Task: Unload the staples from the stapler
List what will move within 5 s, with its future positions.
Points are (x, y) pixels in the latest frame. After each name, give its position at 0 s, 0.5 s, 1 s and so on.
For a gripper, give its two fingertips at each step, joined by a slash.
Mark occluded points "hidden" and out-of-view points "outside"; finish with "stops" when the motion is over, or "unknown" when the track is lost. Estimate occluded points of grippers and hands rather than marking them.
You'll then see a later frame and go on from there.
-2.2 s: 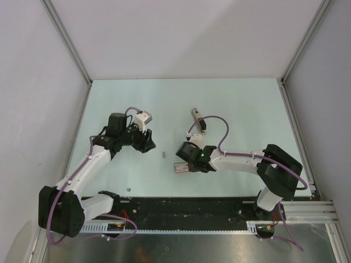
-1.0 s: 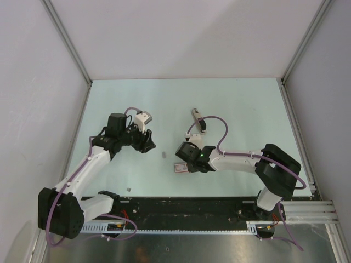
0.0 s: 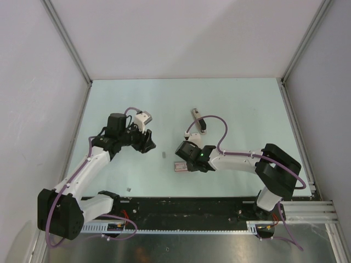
robot's right gripper: (192, 166)/(194, 166) (191, 166)/(195, 165) (190, 166)/(195, 165) (190, 158)/(194, 158) (192, 159)/(195, 158) (193, 159)/(195, 159) (194, 161)/(195, 160) (195, 161)/(196, 161) (193, 160)/(194, 160) (193, 162)/(194, 162) (196, 164)/(196, 164)

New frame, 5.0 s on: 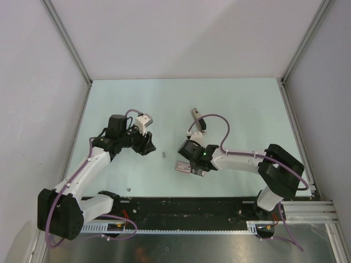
robot's left gripper: (149, 142)/(155, 148) (149, 142)/(155, 148) (152, 145)/(158, 151) (159, 145)/(165, 152) (162, 152)/(170, 157) (159, 152)/(168, 157) (163, 152)/(170, 155) (138, 123)/(150, 126) (127, 134)/(139, 136) stops
robot's right gripper: (196, 164)/(197, 164) (195, 164)/(195, 164) (195, 160)/(196, 160) (204, 160)/(205, 160) (207, 158)/(210, 158) (206, 155)/(208, 155) (205, 155)/(207, 155) (178, 155)/(187, 154) (159, 153)/(168, 152) (158, 152)/(164, 151) (162, 154)/(166, 153)

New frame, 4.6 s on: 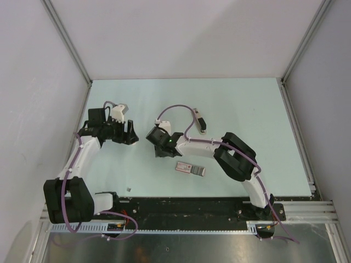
robot's left gripper: (126, 136)/(138, 139) (127, 136)/(138, 139) (140, 139)/(150, 143) (172, 148)/(180, 156) (176, 150)/(183, 160) (176, 149)/(183, 159) (173, 156)/(179, 166) (170, 157)/(177, 168) (167, 154)/(174, 165) stops
robot's right gripper: (159, 153)/(165, 152) (164, 154)/(165, 154) (175, 154)/(177, 154) (199, 158)/(201, 158) (206, 169)/(207, 169) (203, 169)/(205, 169) (202, 169)/(204, 169) stops

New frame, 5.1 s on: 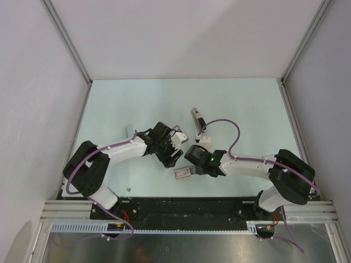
robot's left gripper: (167, 155)/(174, 165) (167, 155)/(174, 165) (167, 153)/(174, 163) (167, 153)/(174, 163) (166, 154)/(173, 165) (168, 158)/(172, 170) (169, 163)/(172, 175) (171, 163)/(173, 176) stops
robot's right gripper: (200, 169)/(201, 169) (199, 168)/(200, 168) (198, 168)/(200, 168) (197, 168)/(202, 168) (199, 160)/(202, 160) (206, 164)/(209, 164) (204, 166)/(205, 166) (202, 166)/(203, 167) (200, 168)/(201, 168) (196, 171)/(197, 171) (193, 172)/(194, 172)

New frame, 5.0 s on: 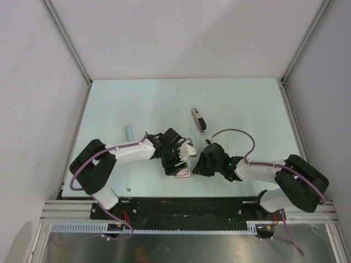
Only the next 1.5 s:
robot's left gripper: (173, 163)/(176, 175) (173, 163)/(176, 175) (173, 162)/(176, 175) (163, 127)/(173, 143)
robot's right gripper: (192, 172)/(193, 172) (190, 173)/(192, 173) (191, 171)/(195, 172) (196, 154)/(211, 156)

